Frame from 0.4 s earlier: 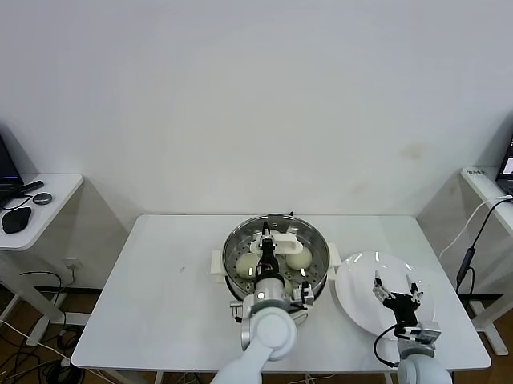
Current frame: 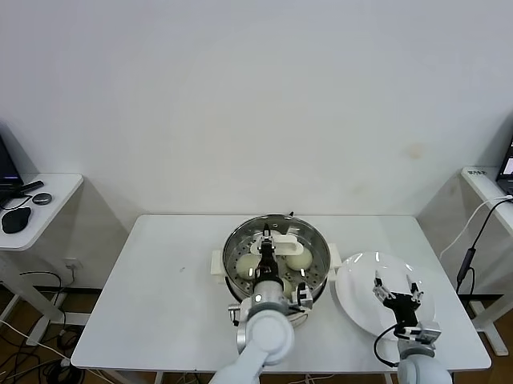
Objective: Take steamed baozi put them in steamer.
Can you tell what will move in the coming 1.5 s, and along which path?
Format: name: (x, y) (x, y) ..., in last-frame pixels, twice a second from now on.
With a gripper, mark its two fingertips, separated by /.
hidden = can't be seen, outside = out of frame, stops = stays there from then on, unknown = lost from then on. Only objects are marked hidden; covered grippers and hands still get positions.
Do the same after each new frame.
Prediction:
robot's left gripper: (268, 225)/(269, 229) (273, 225)/(277, 244) (231, 220)/(250, 246) (160, 237)/(197, 252)
robot's right gripper: (410, 278)/(380, 272) (406, 277)/(377, 271) (402, 278)/(373, 274) (397, 288)/(366, 287)

